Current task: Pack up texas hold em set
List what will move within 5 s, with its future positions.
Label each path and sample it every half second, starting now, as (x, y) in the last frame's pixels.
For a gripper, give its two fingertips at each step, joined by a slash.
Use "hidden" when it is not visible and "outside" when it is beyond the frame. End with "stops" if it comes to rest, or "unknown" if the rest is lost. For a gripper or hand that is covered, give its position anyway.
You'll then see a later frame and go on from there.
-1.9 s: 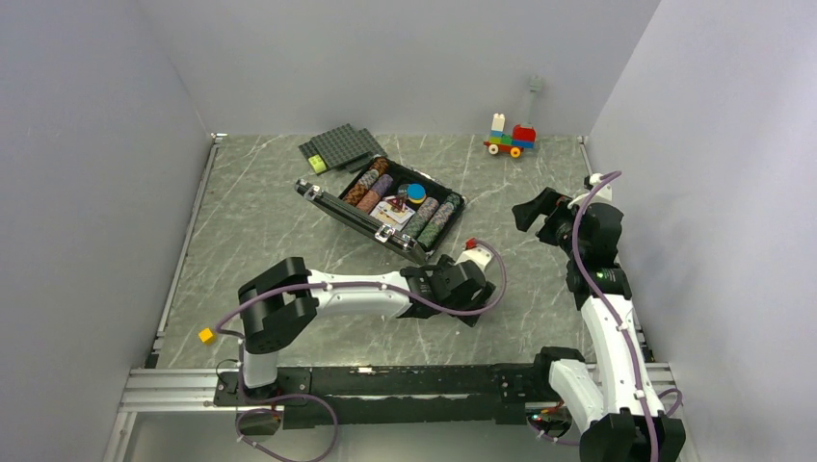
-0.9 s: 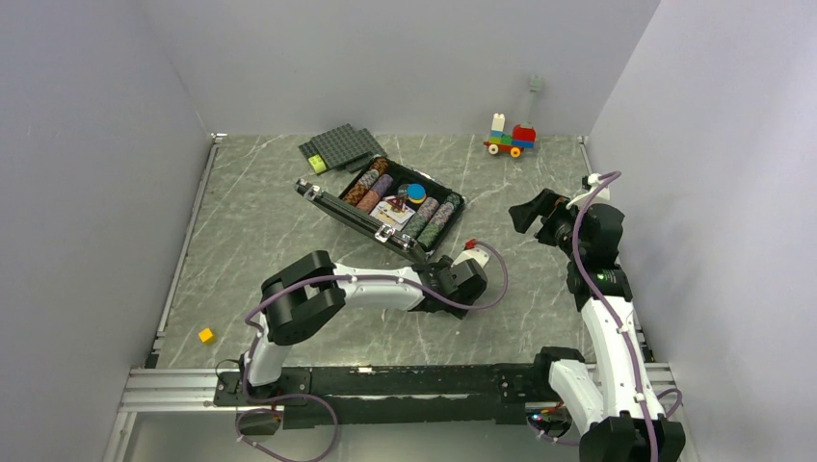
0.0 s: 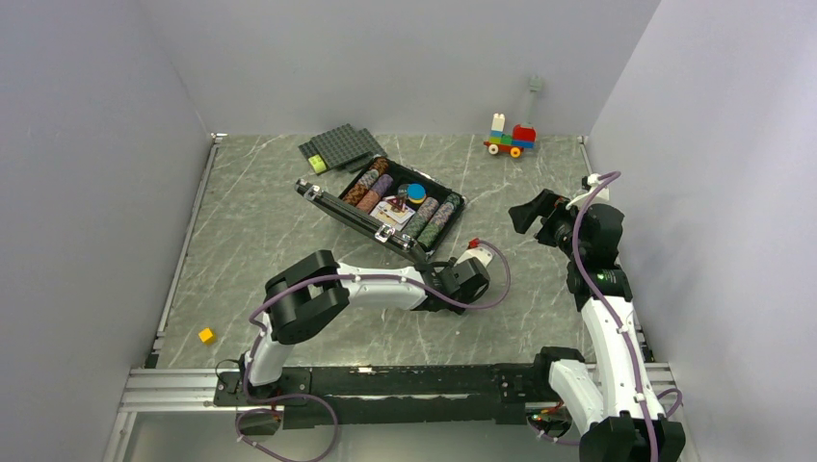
grey poker chip: hidden hidden hidden hidden hidden hidden (470, 254) (479, 193) hidden hidden hidden
robot's left gripper: (449, 291)/(461, 300) (446, 292)/(458, 302) (452, 294)/(461, 306) (455, 297)/(463, 311) (458, 294)/(466, 308) (459, 292)/(466, 307) (434, 280)/(449, 314) (362, 271)/(385, 296) (316, 257)/(346, 274) (295, 253)/(329, 265) (294, 253)/(328, 265)
robot's right gripper: (512, 209)/(542, 218) (503, 222)/(530, 232) (484, 257)/(504, 269) (463, 287)/(473, 295) (456, 296)/(462, 300) (458, 297)/(459, 297) (471, 252)/(473, 252) (476, 187)/(479, 187) (441, 188)/(443, 186) (435, 198)/(437, 196) (434, 201)/(438, 197)

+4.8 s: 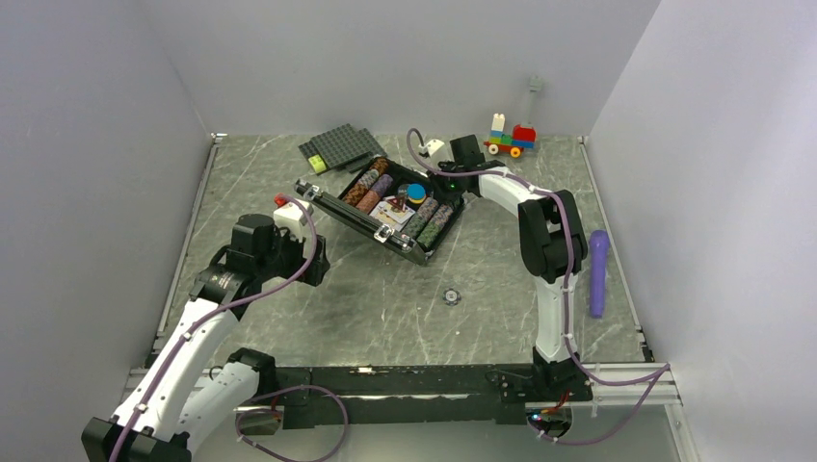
robot's left gripper: (295, 253)/(328, 265) (295, 253)/(328, 265) (289, 249)/(324, 262) (327, 275)/(359, 293) (355, 279)/(387, 299) (336, 270)/(369, 286) stops
robot's right gripper: (435, 199)/(437, 198) (434, 200)/(442, 192) (430, 191)/(444, 180) (452, 217)/(472, 212) (453, 281)/(478, 277) (444, 300)/(469, 294) (441, 296)/(462, 291) (440, 296)/(457, 291) stops

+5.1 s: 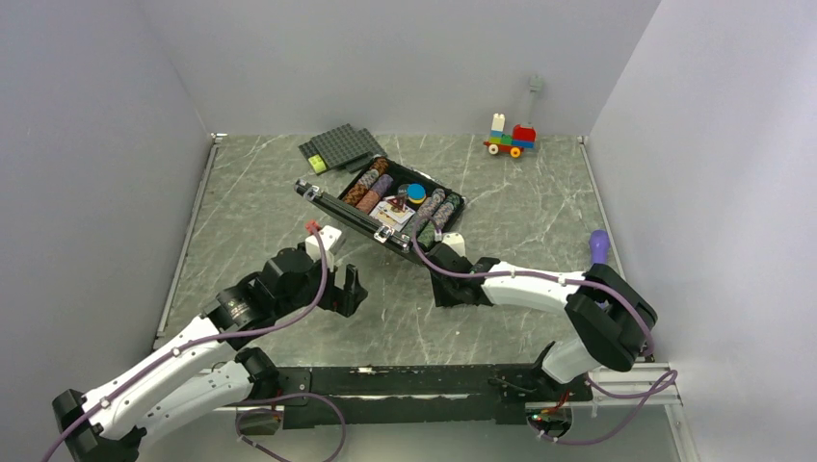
grey poker chip: hidden hidden hidden hidden hidden hidden hidden (417, 317) (415, 313) (414, 311) (426, 295)
robot's left gripper: (335, 276)/(366, 292) (353, 299)/(382, 309) (368, 298)/(395, 304) (393, 309)/(414, 310) (407, 309)/(420, 309) (413, 321)/(423, 321) (423, 322)/(423, 322) (421, 314)/(421, 314) (413, 310)/(413, 310) (411, 310)/(411, 310) (398, 297)/(412, 318)
robot's right gripper: (441, 299)/(456, 296) (441, 303)/(455, 301) (446, 311)/(460, 307) (425, 313)/(436, 304) (418, 328)/(427, 315) (416, 327)/(425, 314) (417, 326)/(426, 314) (413, 318)/(433, 295) (414, 315)/(421, 301) (415, 312)/(416, 308) (422, 298)/(422, 297)

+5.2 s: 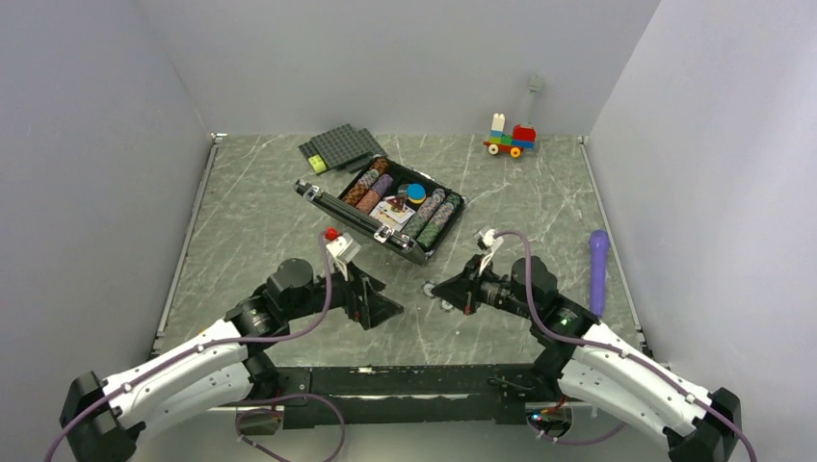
grey poker chip: (430, 290) (468, 226) (463, 194) hidden hidden hidden hidden hidden hidden hidden hidden
robot's left gripper: (385, 286)/(402, 307) (331, 260)/(360, 278) (309, 263)/(341, 280) stops
robot's right gripper: (434, 287)/(434, 286) (474, 225)/(474, 225) (457, 183)/(458, 183) (449, 183)/(449, 183) (446, 184)/(447, 184) (448, 185)/(448, 185) (447, 187)/(448, 187) (445, 189)/(446, 189) (438, 193)/(439, 193) stops

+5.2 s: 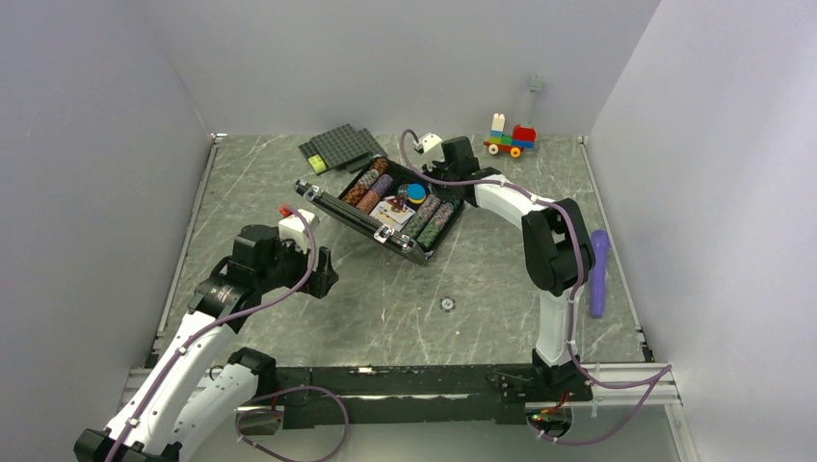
grey poker chip: (447, 304) (447, 304) (447, 304) (447, 304) (447, 304) (447, 304) (447, 304) (446, 304) (436, 305) (420, 307) (419, 308)
robot's left gripper: (305, 262)/(337, 276) (306, 262)/(337, 276) (306, 262)/(337, 276) (306, 262)/(338, 277) (306, 262)/(338, 277) (303, 260)/(336, 275) (307, 265)/(339, 276) (340, 301)/(366, 306) (344, 302)/(369, 305) (355, 305)/(380, 314) (391, 299)/(413, 322)
robot's right gripper: (435, 190)/(436, 189) (434, 189)/(435, 189) (439, 186)/(440, 186) (439, 193)/(440, 192) (435, 197)/(440, 192) (433, 197)/(449, 187) (448, 242)/(468, 236) (444, 299)/(462, 296) (432, 308)/(445, 304) (414, 311)/(428, 307) (435, 307)/(459, 305)

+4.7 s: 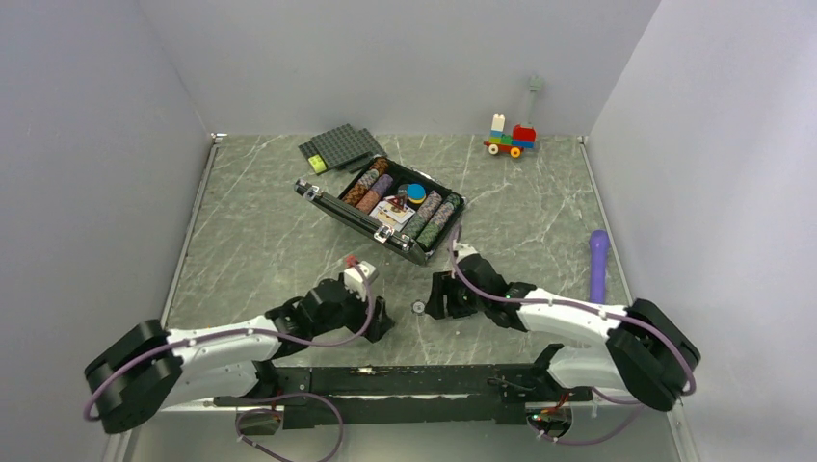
grey poker chip: (419, 308) (419, 308) hidden hidden hidden hidden hidden hidden (428, 302) (463, 256) hidden
robot's left gripper: (370, 304)/(394, 322) (400, 297)/(420, 322) (409, 299)/(424, 319) (414, 299)/(425, 312) (416, 302)/(424, 311) (415, 304)/(424, 312) (415, 304)/(424, 312) (409, 301)/(429, 320) (387, 291)/(412, 313) (342, 270)/(371, 284) (301, 249)/(334, 259)
robot's right gripper: (426, 308)/(447, 304) (435, 307)/(459, 306) (433, 306)/(457, 306) (431, 306)/(454, 306) (427, 302)/(447, 304) (420, 299)/(432, 305) (416, 303)/(420, 308) (419, 313)/(419, 313) (424, 305)/(424, 305) (477, 249)/(477, 249) (462, 196)/(462, 196)

